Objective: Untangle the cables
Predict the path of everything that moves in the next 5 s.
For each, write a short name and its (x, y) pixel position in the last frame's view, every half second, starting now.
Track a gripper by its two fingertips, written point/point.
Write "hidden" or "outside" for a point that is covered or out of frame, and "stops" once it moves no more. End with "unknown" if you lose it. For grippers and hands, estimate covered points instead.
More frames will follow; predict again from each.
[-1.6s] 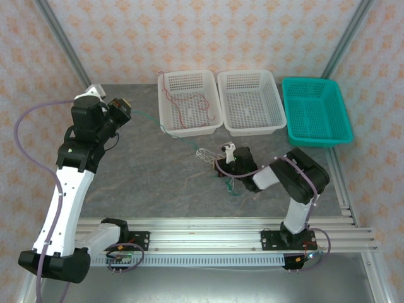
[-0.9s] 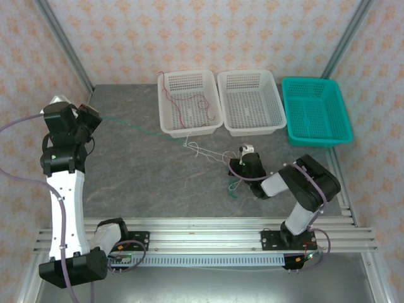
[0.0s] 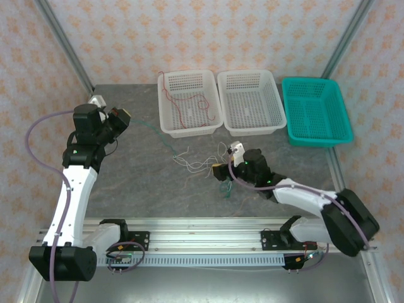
green cable: (157, 134) (157, 129) (157, 123) (150, 122) (142, 124) (139, 121) (117, 96) (161, 68) (223, 64) (246, 79) (260, 106)
green cable: (226, 187) (226, 187) (225, 187) (225, 187) (227, 187) (233, 186) stops
white cable: (205, 162) (200, 162) (196, 163) (198, 163) (206, 163) (219, 161) (229, 168) stops
white cable: (211, 168) (207, 169) (203, 171) (203, 172) (209, 172) (222, 173) (228, 176) stops
robot's left gripper: (126, 114)/(126, 114) (124, 98)/(124, 98) (124, 94)/(124, 94) (124, 92)/(124, 92) (93, 96)/(93, 96) (65, 94)/(65, 94) (63, 76)/(63, 76) (113, 35)/(113, 35) (194, 26)/(194, 26) (229, 45)/(229, 44) (232, 84)/(232, 84)
robot's right gripper: (214, 166)/(229, 157) (189, 161)/(200, 147) (170, 159)/(177, 144) (163, 153)/(163, 153) (184, 152)/(184, 152) (220, 155)/(220, 155) (221, 154)/(228, 155) (230, 125)/(250, 126) (255, 123)/(276, 129) (263, 129)/(284, 136) (265, 132)/(287, 140)

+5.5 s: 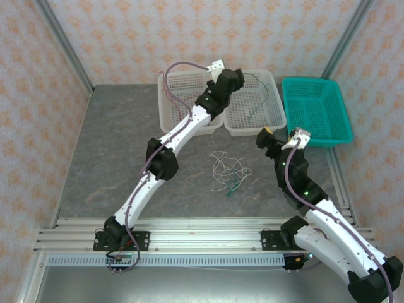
green cable: (258, 95) (235, 93) stops
green cable: (234, 184) (234, 184) (234, 184) (234, 184) (234, 185) (235, 186) (231, 177) (226, 164) (232, 158) (234, 157) (230, 159)
white cable: (230, 167) (230, 167) (230, 167) (230, 167) (230, 167) (230, 167) (229, 166) (227, 161) (227, 158) (224, 156) (223, 157)
white cable: (229, 174) (229, 174) (229, 174) (229, 174) (229, 174) (229, 175) (228, 174) (225, 170) (225, 168) stops
robot's left gripper: (216, 79)/(234, 71) (208, 59)/(231, 56) (200, 81)/(221, 84) (215, 162)/(225, 165) (218, 173)/(227, 176) (216, 172)/(226, 174) (213, 168)/(222, 169) (223, 158)/(225, 158) (211, 157)/(211, 157) (210, 158)/(210, 158) (198, 152)/(210, 152)
robot's right gripper: (267, 128)/(289, 137) (264, 129)/(286, 137) (243, 133)/(264, 138) (241, 164)/(246, 165) (235, 173)/(239, 173) (236, 177)/(236, 177) (234, 163)/(234, 163) (227, 150)/(227, 150) (262, 139)/(262, 140) (275, 145)/(275, 145) (255, 134)/(255, 134)

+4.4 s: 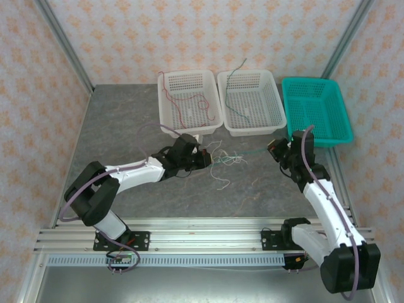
green cable: (235, 157) (231, 158) (228, 160) (225, 158) (223, 148) (221, 140) (208, 131) (178, 129) (189, 127) (197, 124) (203, 119)
white cable: (224, 156) (223, 157) (223, 158) (222, 158) (221, 155) (219, 154) (223, 154) (232, 157) stops
white cable: (224, 166) (222, 167) (221, 168) (220, 168) (220, 166) (219, 166) (223, 166) (230, 168) stops
robot's left gripper: (209, 159)/(209, 159) (200, 156)/(208, 155) (220, 138)/(232, 143) (232, 140)/(232, 140) (233, 132)/(233, 132) (233, 131)/(233, 131) (204, 125)/(204, 125) (182, 126)/(182, 126) (195, 120)/(196, 120) (208, 121)/(208, 121) (209, 122)/(209, 122)
robot's right gripper: (273, 145)/(273, 145) (261, 139)/(261, 139) (239, 127)/(239, 127) (238, 132)/(246, 134) (235, 143)/(242, 151) (228, 139)/(229, 144) (253, 146)/(253, 146) (256, 151)/(259, 155) (239, 134)/(254, 135) (205, 121)/(211, 136) (201, 129)/(201, 129)

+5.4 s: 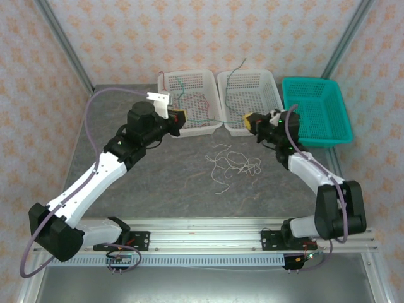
green cable: (197, 111) (232, 98) (260, 78) (260, 88) (260, 98) (260, 106) stops
white cable: (234, 160) (234, 160) (234, 160) (234, 160) (234, 160) (234, 160) (234, 160) (232, 164) (227, 175) (224, 181) (223, 181)
white cable: (232, 170) (232, 170) (232, 170) (232, 170) (232, 170) (232, 170) (232, 170) (232, 173) (229, 184) (227, 190) (227, 191)
robot's left gripper: (185, 112)/(185, 112) (197, 94)/(208, 95) (183, 97)/(203, 99) (174, 98)/(195, 99) (175, 99)/(196, 100) (186, 120)/(204, 120) (192, 148)/(209, 148) (191, 146)/(209, 146) (192, 151)/(209, 148) (197, 162)/(208, 162) (198, 174)/(205, 175)
robot's right gripper: (244, 117)/(244, 117) (264, 93)/(264, 93) (295, 78)/(295, 78) (274, 103)/(276, 106) (278, 95)/(291, 113) (252, 98)/(271, 108) (224, 154)/(238, 156) (226, 159)/(227, 159) (217, 180)/(219, 180) (222, 160)/(232, 158) (231, 156)/(242, 156)

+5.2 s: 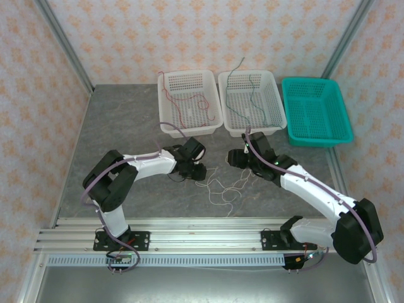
white cable: (223, 181) (223, 181) (226, 156) (224, 134) (204, 127) (183, 120) (201, 121) (198, 116) (190, 106) (183, 96) (190, 97)
white cable: (227, 191) (227, 191) (227, 173) (222, 159) (199, 159) (177, 159) (191, 156) (192, 159) stops
robot's left gripper: (198, 175)/(203, 176) (201, 175)/(202, 175) (211, 141)/(211, 141) (212, 101)/(212, 101) (169, 68)/(169, 68) (176, 72)/(177, 72) (182, 74)/(182, 74) (183, 54)/(183, 54) (175, 29)/(175, 29) (164, 17)/(164, 17) (168, 19)/(168, 19)
robot's right gripper: (231, 155)/(242, 156) (232, 155)/(243, 155) (219, 155)/(237, 147) (211, 127)/(223, 121) (218, 149)/(230, 145) (215, 136)/(231, 123) (186, 112)/(190, 107) (189, 134)/(192, 132) (196, 161)/(203, 156) (206, 166)/(219, 156) (189, 116)/(206, 102)

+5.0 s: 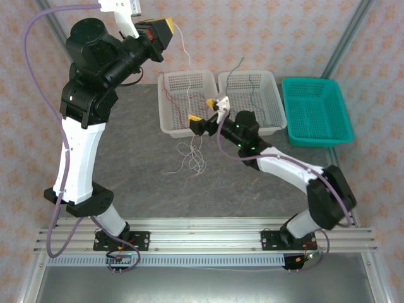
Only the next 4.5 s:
white cable: (190, 97) (204, 103) (211, 85) (251, 52) (311, 101) (308, 118) stops
white cable: (189, 159) (191, 157) (204, 155) stops
robot's left gripper: (168, 19)/(168, 19) (158, 70)/(158, 70) (157, 129)/(173, 125) (173, 125)/(190, 131) (173, 125)/(191, 135) (172, 126)/(192, 133) (167, 137)/(186, 137) (171, 165)/(185, 159) (182, 166)/(187, 162) (194, 131)/(194, 131)
robot's right gripper: (190, 116)/(206, 102) (200, 99)/(200, 99) (212, 59)/(212, 59) (272, 54)/(272, 54) (331, 85)/(331, 85) (312, 100)/(323, 114) (249, 108)/(263, 114) (212, 145)/(225, 146) (214, 144)/(228, 145) (203, 155)/(217, 146)

